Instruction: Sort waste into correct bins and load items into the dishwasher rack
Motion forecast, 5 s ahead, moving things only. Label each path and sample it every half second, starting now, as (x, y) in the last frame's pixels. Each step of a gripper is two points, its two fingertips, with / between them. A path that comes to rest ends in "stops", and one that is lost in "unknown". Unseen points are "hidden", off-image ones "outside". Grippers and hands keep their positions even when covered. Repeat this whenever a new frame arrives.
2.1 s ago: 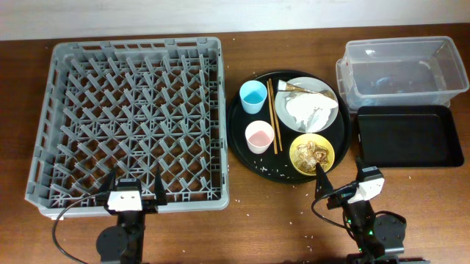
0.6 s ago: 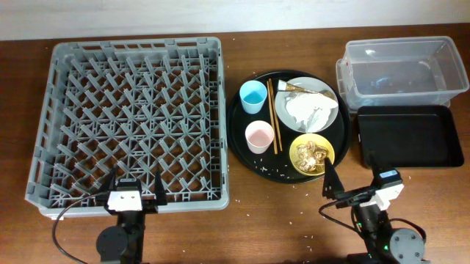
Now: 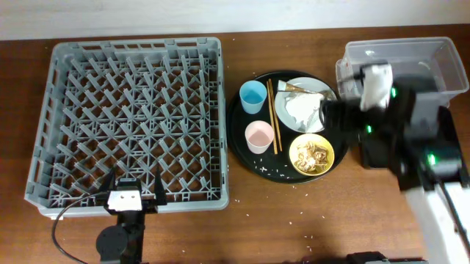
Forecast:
pink cup: (259, 136) (259, 136) (261, 139) (261, 139) (260, 138) (259, 137) (258, 136) (258, 136) (258, 136) (258, 134) (258, 123)
yellow bowl: (311, 154) (311, 154) (314, 153) (314, 153) (321, 150) (361, 136) (393, 123) (378, 128) (346, 144) (320, 156) (320, 153)
crumpled white napkin: (311, 111) (309, 111) (324, 101) (376, 83) stops
gold wrapper: (305, 90) (303, 96) (320, 92) (379, 64) stops
food scraps: (311, 155) (311, 155) (313, 155) (313, 155) (321, 154) (364, 146) (394, 142) (385, 147) stops
robot's right gripper: (321, 105)/(361, 98) (310, 86)/(330, 108) (364, 35)/(364, 35) (353, 34)/(393, 49) (283, 162)/(301, 160) (302, 135)/(302, 135) (384, 116)/(384, 116) (405, 112)/(405, 112) (375, 101)/(375, 101) (297, 153)/(308, 153) (259, 130)/(272, 132)

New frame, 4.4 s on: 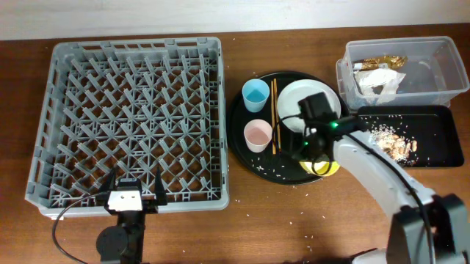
blue cup: (256, 95) (256, 95) (256, 95) (256, 95) (256, 95) (256, 95) (256, 95) (256, 95) (257, 97) (241, 88) (222, 84)
pink cup: (258, 136) (258, 125) (258, 115) (240, 110) (221, 106) (211, 104) (191, 103) (201, 148) (205, 166) stops
robot's left gripper: (113, 171)/(153, 168) (113, 171)/(153, 168) (112, 151)/(153, 148) (217, 113)/(222, 96) (218, 113)/(222, 95) (215, 105)/(217, 95) (171, 102)/(189, 96) (186, 154)/(210, 156) (169, 107)/(202, 102) (208, 87)/(218, 88) (215, 89)/(218, 91)
robot's right gripper: (300, 152)/(302, 152) (260, 123)/(280, 125) (273, 118)/(273, 118) (264, 88)/(265, 88) (233, 106)/(233, 106) (223, 100)/(231, 103) (294, 81)/(314, 89) (299, 84)/(322, 91) (264, 98)/(272, 102) (260, 73)/(260, 73) (219, 87)/(219, 87)

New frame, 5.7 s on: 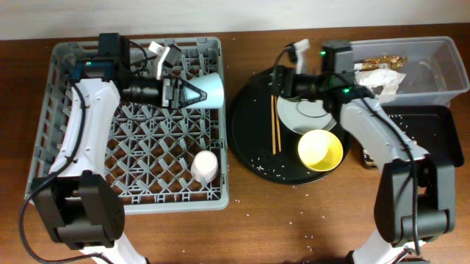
blue cup: (203, 92) (197, 123) (199, 127) (200, 125) (201, 124) stops
yellow bowl: (320, 150) (320, 150) (320, 150) (320, 150) (322, 150) (323, 150) (313, 139) (234, 84) (180, 52) stops
robot's left gripper: (196, 94)/(204, 95) (182, 119)/(203, 124) (195, 92)/(224, 96) (194, 130)/(218, 133) (211, 98)/(234, 99) (284, 118)/(306, 124) (304, 143)/(304, 143) (160, 42)/(160, 42) (174, 56)/(174, 56) (193, 65)/(202, 70) (150, 40)/(171, 33)
robot's right gripper: (250, 80)/(264, 85) (277, 89)/(303, 94) (283, 90)/(309, 96) (286, 90)/(313, 97) (286, 90)/(313, 96) (364, 73)/(398, 91) stops

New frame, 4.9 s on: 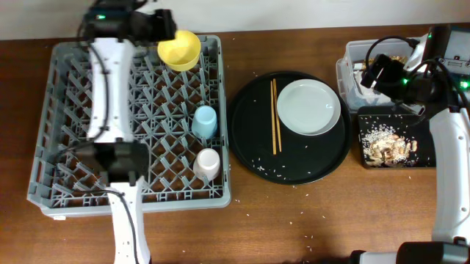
yellow bowl: (179, 50) (183, 51) (188, 52) (189, 52) (182, 51) (186, 56) (188, 59) (188, 59) (191, 65) (198, 77) (198, 77)
robot's left gripper: (156, 35)/(178, 29) (162, 53)/(166, 52) (163, 54)/(163, 54) (175, 39)/(175, 39) (173, 50)/(173, 50) (183, 53)/(183, 53) (190, 53)/(190, 53) (188, 52)/(188, 52) (201, 62)/(212, 69) (268, 89)/(291, 93) (281, 108)/(287, 108)

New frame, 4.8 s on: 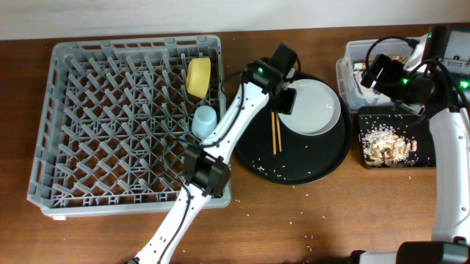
pale grey plate: (308, 107) (313, 115) (241, 34) (187, 48) (166, 59) (166, 67) stops
wooden chopstick: (273, 117) (273, 117) (273, 117) (273, 117) (273, 117) (273, 117) (272, 117) (268, 116) (261, 105) (192, 86) hidden
wooden chopstick: (278, 115) (276, 114) (276, 114) (276, 114) (276, 114) (276, 114) (277, 114) (279, 114) (293, 139) (303, 155) (303, 155)
robot's left gripper: (277, 106)/(292, 108) (285, 109)/(285, 109) (204, 25)/(204, 25) (137, 37)/(137, 37) (162, 30)/(190, 36) (256, 104)/(272, 111) (255, 109)/(272, 118) (260, 106)/(279, 113) (268, 115)/(268, 115) (177, 48)/(177, 48) (163, 107)/(177, 107)

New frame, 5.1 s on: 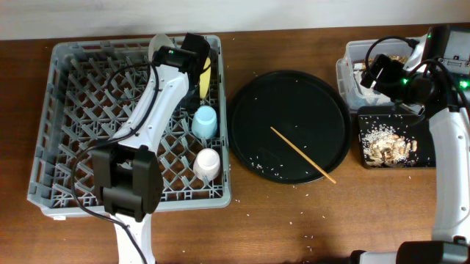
wooden chopstick: (303, 155) (303, 155) (303, 155) (303, 155) (303, 155) (289, 146) (275, 138) (261, 129) (224, 126) (187, 123) (164, 121)
robot's left gripper: (161, 106)/(181, 106) (181, 92)/(197, 98) (148, 110)/(160, 112) (165, 118)/(176, 119) (262, 103)/(275, 118) (285, 138)/(303, 140) (288, 140)/(294, 139) (270, 112)/(270, 112) (176, 85)/(192, 86) (159, 65)/(186, 64) (151, 60)/(193, 56)
robot's right gripper: (363, 73)/(397, 92) (363, 73)/(397, 92) (363, 73)/(397, 92) (363, 73)/(397, 92) (363, 73)/(397, 92) (363, 73)/(397, 92) (363, 73)/(397, 92) (363, 73)/(397, 92) (363, 73)/(397, 92) (363, 73)/(397, 92) (370, 61)/(409, 76)

